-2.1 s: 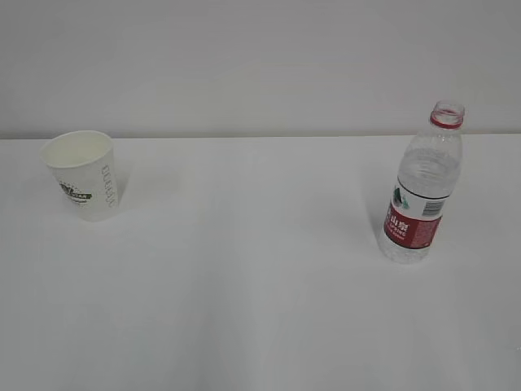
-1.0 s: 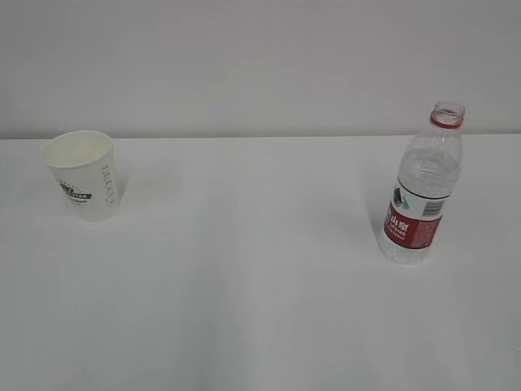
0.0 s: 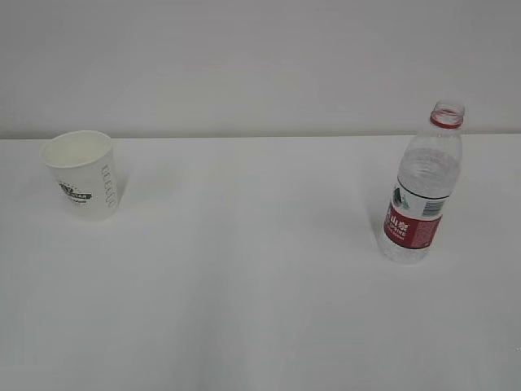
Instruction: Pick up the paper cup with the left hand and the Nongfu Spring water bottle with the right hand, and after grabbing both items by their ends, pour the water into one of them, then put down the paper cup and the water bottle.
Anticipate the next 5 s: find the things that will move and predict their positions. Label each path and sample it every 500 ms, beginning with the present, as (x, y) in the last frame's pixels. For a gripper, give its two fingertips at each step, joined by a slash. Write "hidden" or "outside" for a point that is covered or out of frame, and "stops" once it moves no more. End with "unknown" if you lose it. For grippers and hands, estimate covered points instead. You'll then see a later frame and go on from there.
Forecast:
robot's right gripper: outside outside outside outside outside outside outside outside outside outside (472, 140)/outside

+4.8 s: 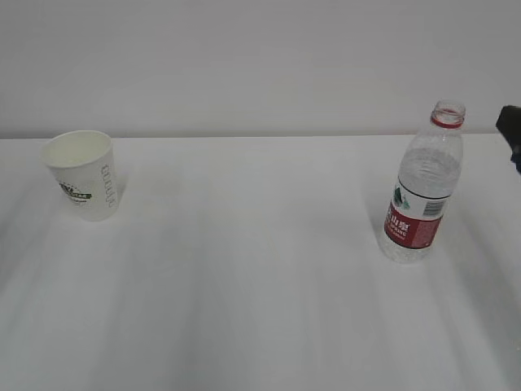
clear water bottle with red label: (422, 186) (422, 186) (422, 186) (422, 186) (422, 186) (422, 186) (423, 185) (424, 185) (426, 183) (428, 181) (437, 173)
robot's left gripper: outside outside/(21, 156) (7, 199)/(41, 198) (5, 238)/(39, 237) (23, 242)/(56, 244) stops
robot's right gripper: (505, 116)/outside (453, 155)/(502, 150) (439, 227)/(483, 222) (427, 274)/(469, 271) (423, 238)/(465, 236) (401, 230)/(445, 226) (392, 214)/(433, 209) (389, 206)/(430, 200) (394, 205)/(425, 200) (397, 204)/(422, 201) (399, 202)/(425, 196)

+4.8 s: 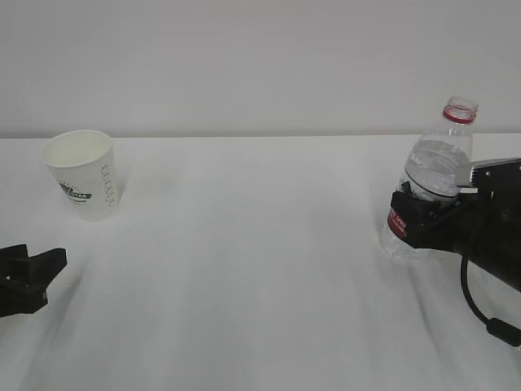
clear water bottle with red label: (428, 181) (446, 164) (465, 151) (485, 153) (499, 160) (515, 160) (515, 161) (516, 159) (516, 158) (517, 153) (517, 151)
robot's left gripper: (24, 241)/(57, 244) (26, 241)/(58, 244) (26, 241)/(58, 244) (26, 241)/(58, 244) (27, 241)/(59, 244) (27, 241)/(59, 245) (32, 228)/(64, 231) (52, 212)/(90, 214) (58, 207)/(98, 209) (64, 186)/(107, 188) (74, 183)/(115, 185)
robot's right gripper: (397, 204)/(423, 201) (415, 182)/(444, 178) (430, 170)/(461, 164) (450, 172)/(482, 170) (459, 185)/(492, 185) (486, 175)/outside (486, 175)/outside (486, 175)/outside (488, 171)/outside (489, 167)/outside (490, 163)/outside

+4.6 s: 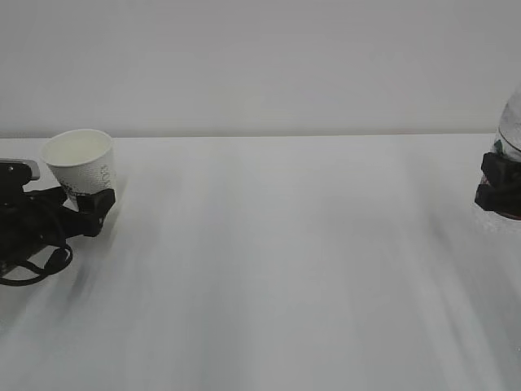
white paper cup: (83, 173) (84, 172) (85, 170) (85, 168) (91, 164) (96, 160) (103, 155) (128, 163) (169, 185) (214, 201) (256, 213)
clear water bottle with red label: (517, 151) (517, 151) (517, 151) (517, 151) (517, 151) (517, 151) (517, 151) (517, 151) (517, 151) (518, 155) (519, 162)
robot's left gripper: (68, 186)/(110, 188) (76, 183)/(117, 185) (80, 171)/(119, 172) (81, 170)/(119, 171) (83, 170)/(117, 171) (96, 172)/(128, 175) (104, 153)/(134, 158) (138, 163)/(162, 175) (168, 181)/(188, 197) (229, 199)/(249, 220) (265, 214)/(286, 237)

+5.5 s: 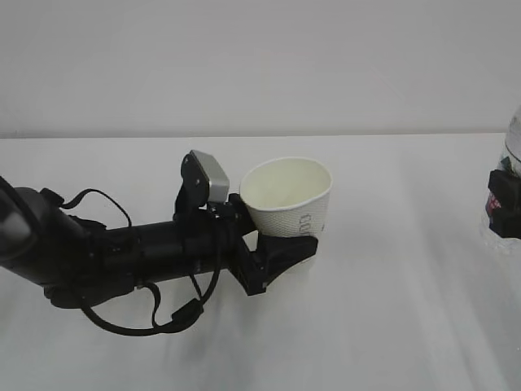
white paper cup: (287, 213) (335, 228) (359, 242) (364, 254) (363, 259) (386, 260) (402, 261) stops
clear water bottle with red label: (519, 173) (519, 187) (519, 191) (519, 190) (519, 188) (518, 185) (518, 179) (518, 177) (518, 179) stops
robot's left gripper: (294, 210)/(317, 235) (344, 212)/(370, 243) (365, 243)/(392, 278) (366, 247)/(394, 279) (362, 259)/(389, 292) (392, 254)/(422, 292) (401, 257)/(431, 296) (400, 256)/(430, 292) stops
robot's right gripper: (497, 177)/outside (504, 184)/outside (501, 198)/outside (497, 199)/outside (496, 201)/outside (496, 203)/outside (496, 198)/outside (497, 194)/outside (497, 201)/outside (499, 195)/outside (500, 198)/outside

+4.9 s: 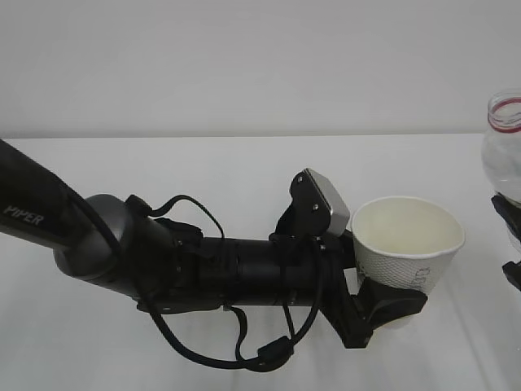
robot's right gripper: (500, 197)/outside (501, 199)/outside (506, 197)/outside (508, 196)/outside (510, 196)/outside (511, 196)/outside (512, 197)/outside (519, 188)/outside (519, 184)/outside stops

